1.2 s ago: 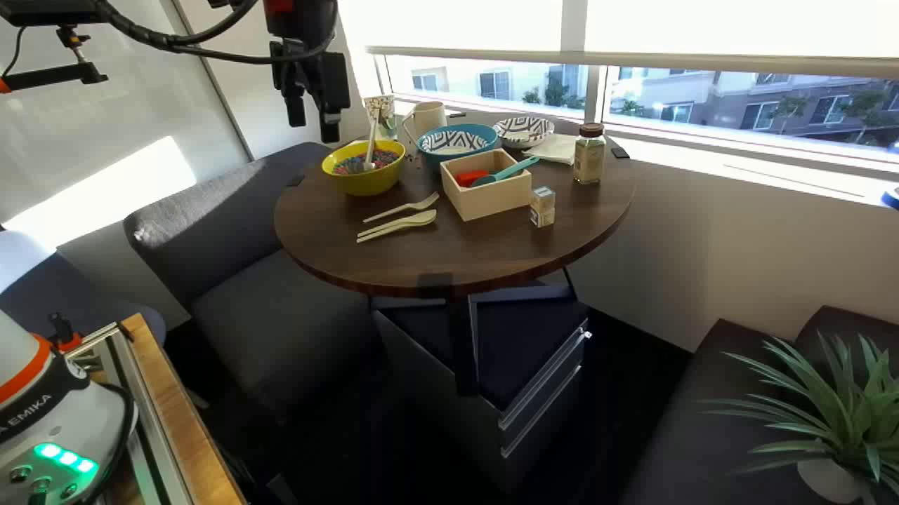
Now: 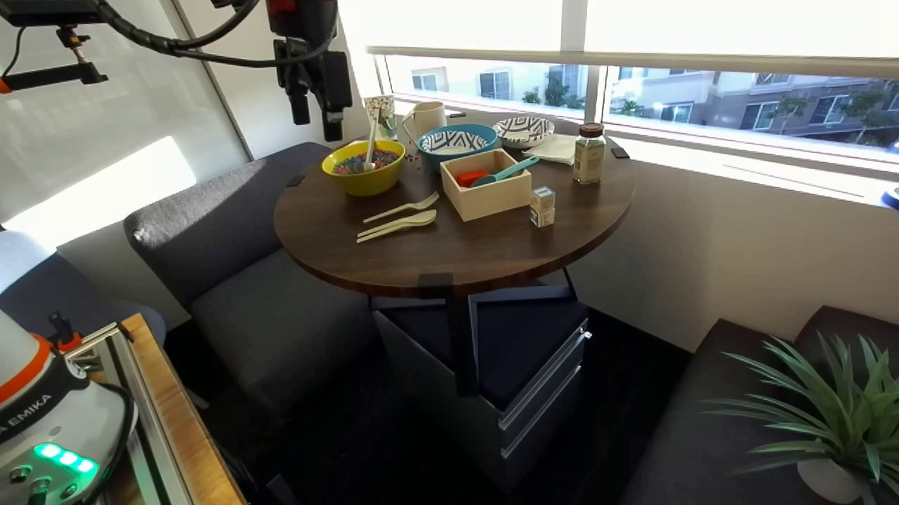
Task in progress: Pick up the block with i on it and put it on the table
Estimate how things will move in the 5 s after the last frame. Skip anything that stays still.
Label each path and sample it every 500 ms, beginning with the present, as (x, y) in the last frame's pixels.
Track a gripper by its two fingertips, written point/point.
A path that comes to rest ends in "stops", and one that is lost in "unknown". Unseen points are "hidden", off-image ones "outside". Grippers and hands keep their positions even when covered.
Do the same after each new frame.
wooden letter block with blue top: (542, 199) (542, 199) (542, 199) (542, 199) (542, 199) (542, 199) (542, 199) (538, 195) (520, 192) (500, 209) (490, 229)
gripper: (333, 141)/(304, 126) (422, 127)/(401, 111) (506, 153)/(483, 136) (545, 184)/(522, 160) (558, 201)/(535, 175) (556, 207)/(534, 183) (551, 207)/(538, 192) (545, 202)/(537, 193) (523, 194)/(519, 185) (500, 213)/(496, 204) (491, 239)/(487, 229)

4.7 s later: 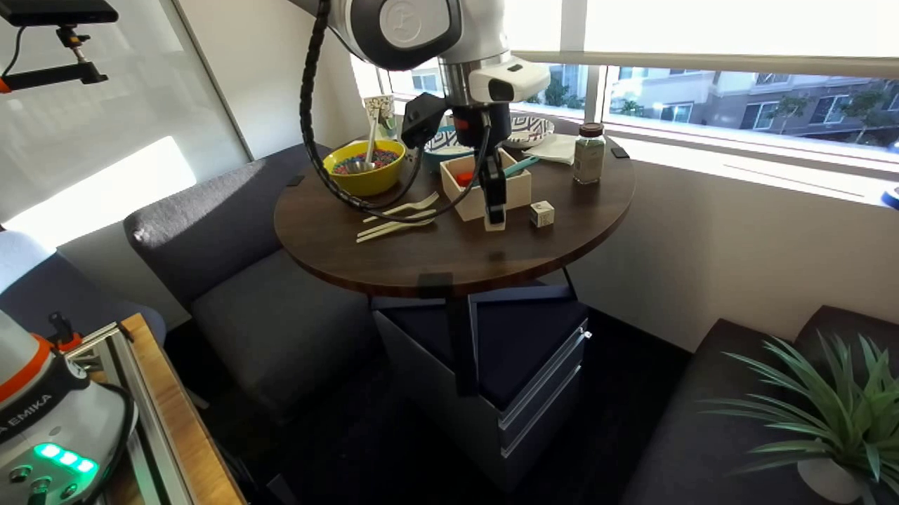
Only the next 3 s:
gripper: (496, 223)/(493, 214) (491, 238)/(485, 226) (502, 202)/(486, 178) (500, 159)/(480, 138) (444, 108)/(423, 94) (386, 91)/(360, 82) (379, 90)/(351, 82)

